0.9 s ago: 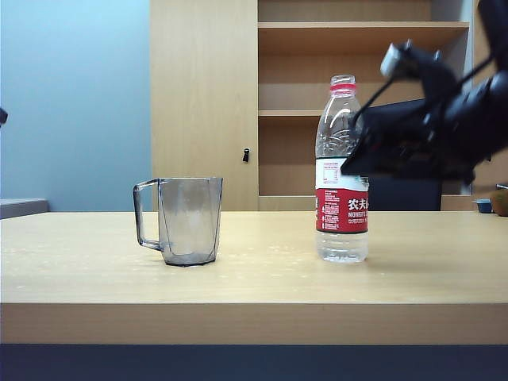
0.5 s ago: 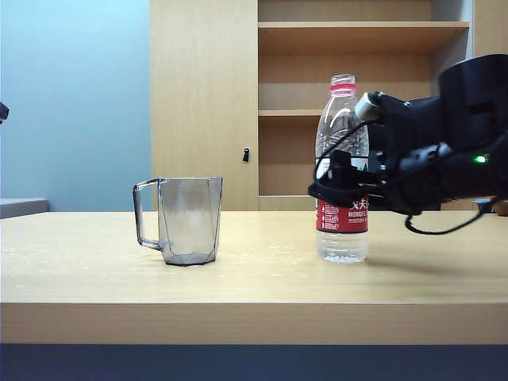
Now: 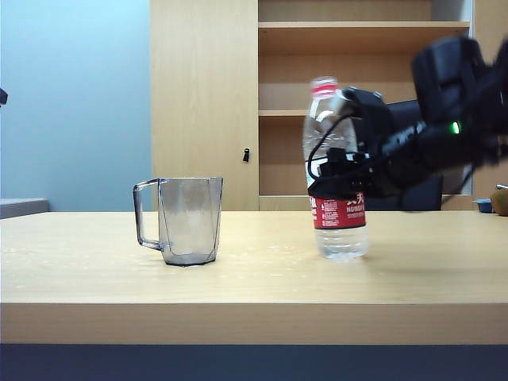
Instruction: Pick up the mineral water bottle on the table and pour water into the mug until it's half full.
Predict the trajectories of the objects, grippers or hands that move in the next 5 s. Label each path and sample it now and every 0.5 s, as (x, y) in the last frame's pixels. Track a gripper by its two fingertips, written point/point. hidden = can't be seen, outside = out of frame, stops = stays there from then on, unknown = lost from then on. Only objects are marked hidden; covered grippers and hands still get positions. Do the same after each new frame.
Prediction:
clear water bottle with red label: (334, 170) (312, 161) (312, 138) (311, 118) (305, 116) (303, 115) (290, 114) (294, 127) (296, 161) (294, 171) (294, 171)
robot's left gripper: outside/(0, 94) (6, 74)/(8, 73) (7, 37)/(8, 36) (9, 23)/(10, 21) (9, 23)/(10, 21) (9, 23)/(10, 21) (9, 23)/(10, 21) (9, 23)/(10, 21) outside outside outside
robot's right gripper: (312, 193)/(335, 193) (319, 188)/(326, 165) (326, 162)/(325, 137) (331, 138)/(326, 112) (323, 134)/(315, 109) (325, 134)/(316, 108) (314, 136)/(311, 110) (278, 155)/(305, 150) (276, 186)/(303, 187) (264, 182)/(315, 184) (281, 165)/(337, 169)

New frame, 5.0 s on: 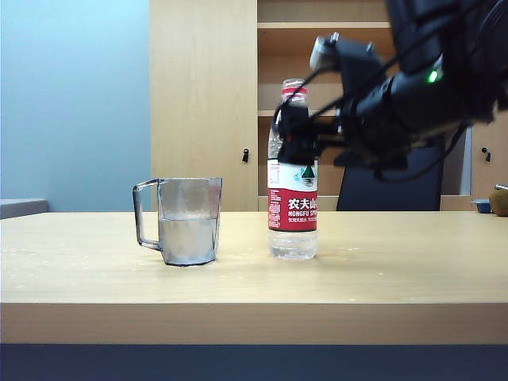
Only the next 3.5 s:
robot's right gripper: (281, 164)/(337, 167) (284, 87)/(285, 88) (223, 44)/(225, 44) (297, 12)/(298, 13) outside outside outside outside

